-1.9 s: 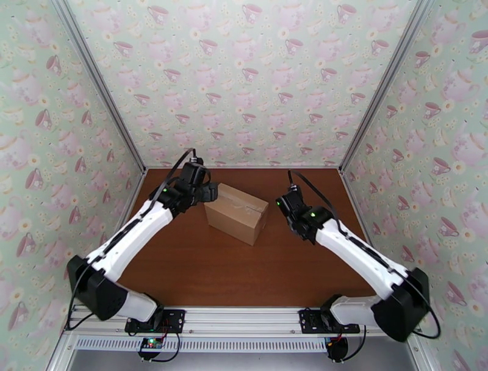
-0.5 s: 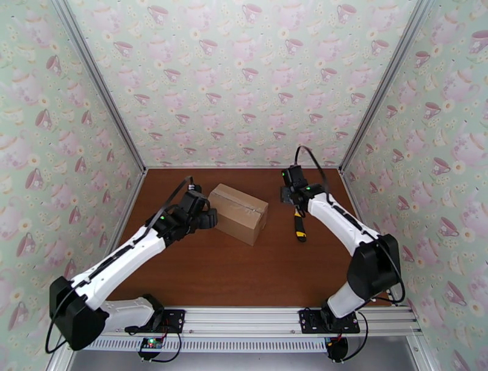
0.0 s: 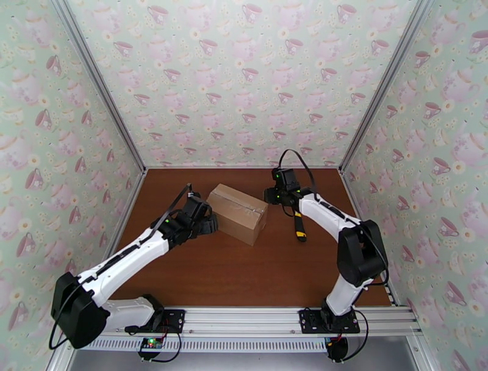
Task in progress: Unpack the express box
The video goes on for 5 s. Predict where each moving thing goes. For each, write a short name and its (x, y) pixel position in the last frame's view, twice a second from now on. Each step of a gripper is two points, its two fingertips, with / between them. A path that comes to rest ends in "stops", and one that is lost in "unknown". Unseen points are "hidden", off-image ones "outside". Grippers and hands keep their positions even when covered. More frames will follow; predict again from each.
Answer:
brown cardboard box: (236, 214) (232, 220) stops
left gripper: (188, 218)/(213, 225) (187, 216)/(212, 224) (189, 215)/(212, 223) (194, 214)/(214, 222) (194, 214)/(214, 222) (194, 214)/(214, 221) (193, 213)/(214, 221) (192, 214)/(213, 221) (192, 214)/(213, 221) (196, 212)/(215, 219) (211, 209)/(221, 213)
right gripper: (271, 201)/(289, 200) (262, 216)/(280, 213) (255, 221)/(269, 219) (251, 216)/(258, 215) (241, 221)/(247, 219) (231, 225)/(236, 223) (232, 221)/(237, 219) (233, 217)/(238, 214) (247, 214)/(252, 212) (257, 213)/(262, 212) (258, 219)/(262, 218)

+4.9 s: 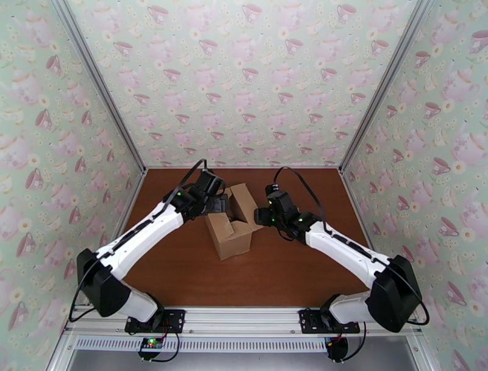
left gripper: (208, 207)/(220, 211) (220, 215)/(223, 217) (209, 220)/(213, 222) (198, 225)/(202, 227) (195, 231)/(200, 233) (205, 237)/(209, 238) (214, 238)/(218, 239) (220, 236)/(225, 237) (212, 228)/(217, 230) (206, 223)/(211, 225) (201, 222)/(206, 223)
right gripper: (258, 219)/(262, 218) (258, 220)/(262, 218) (258, 220)/(262, 218) (258, 220)/(262, 218) (255, 218)/(260, 216) (250, 211)/(254, 209) (245, 205)/(250, 203) (242, 201)/(247, 199) (245, 204)/(249, 202) (244, 211)/(249, 210) (245, 215)/(250, 213)

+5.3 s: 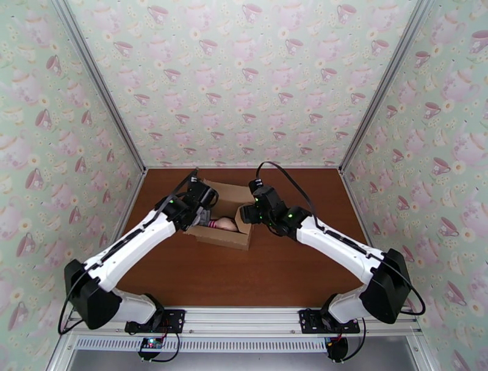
left gripper: (198, 221)/(203, 222) (186, 219)/(190, 220) (181, 223)/(185, 225) (184, 229)/(189, 231) (185, 231)/(190, 232) (185, 231)/(190, 232) (185, 231)/(190, 232) (185, 228)/(189, 230) (187, 227)/(192, 228) (182, 220)/(187, 222) (177, 215)/(182, 217)
right gripper: (246, 217)/(250, 215) (246, 221)/(250, 219) (246, 221)/(250, 220) (244, 212)/(249, 211) (238, 224)/(242, 223) (243, 225)/(248, 224) (252, 224)/(256, 223) (267, 224)/(272, 222) (262, 221)/(267, 219) (262, 210)/(268, 208) (261, 202)/(268, 200)

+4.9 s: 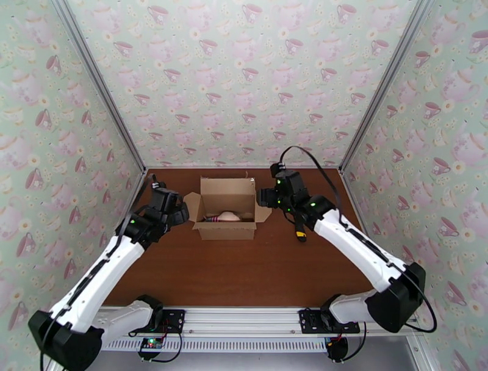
plush doll in striped shirt: (223, 219) (223, 220) (224, 221) (224, 221) (226, 219) (225, 210) (224, 199) (230, 204) (240, 218) (249, 236) (249, 250)
left gripper: (178, 215)/(182, 216) (173, 220)/(178, 222) (169, 226)/(173, 228) (165, 231)/(170, 232) (165, 231)/(170, 232) (166, 230)/(171, 232) (167, 229)/(172, 231) (169, 227)/(173, 229) (170, 225)/(175, 226) stops
right gripper: (263, 201)/(269, 199) (249, 209)/(258, 205) (236, 216)/(247, 211) (227, 222)/(239, 215) (230, 222)/(239, 214) (231, 214)/(238, 204) (232, 205)/(237, 192) (240, 211)/(244, 197) (252, 225)/(255, 209) (262, 243)/(264, 225) (260, 255)/(262, 239)

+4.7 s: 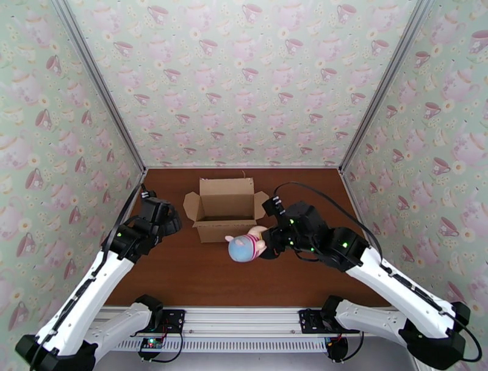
brown cardboard box: (226, 211) (226, 211) (224, 209) (221, 206) stops
plush doll in striped shirt: (251, 246) (249, 252) (245, 255) (240, 258) stops
left gripper: (172, 223)/(177, 224) (173, 222)/(177, 224) (173, 222)/(178, 223) (174, 221)/(178, 223) (174, 221)/(178, 223) (171, 219)/(177, 220) (162, 214)/(174, 215) (148, 214)/(172, 213) (146, 215)/(178, 210) stops
right gripper: (263, 251)/(265, 234) (259, 257)/(260, 242) (253, 261)/(255, 246) (247, 264)/(250, 249) (244, 256)/(253, 242) (255, 236)/(275, 228) (289, 203)/(314, 204) (291, 200)/(320, 200) (295, 198)/(326, 198) (299, 209)/(330, 210) (300, 208)/(330, 210)

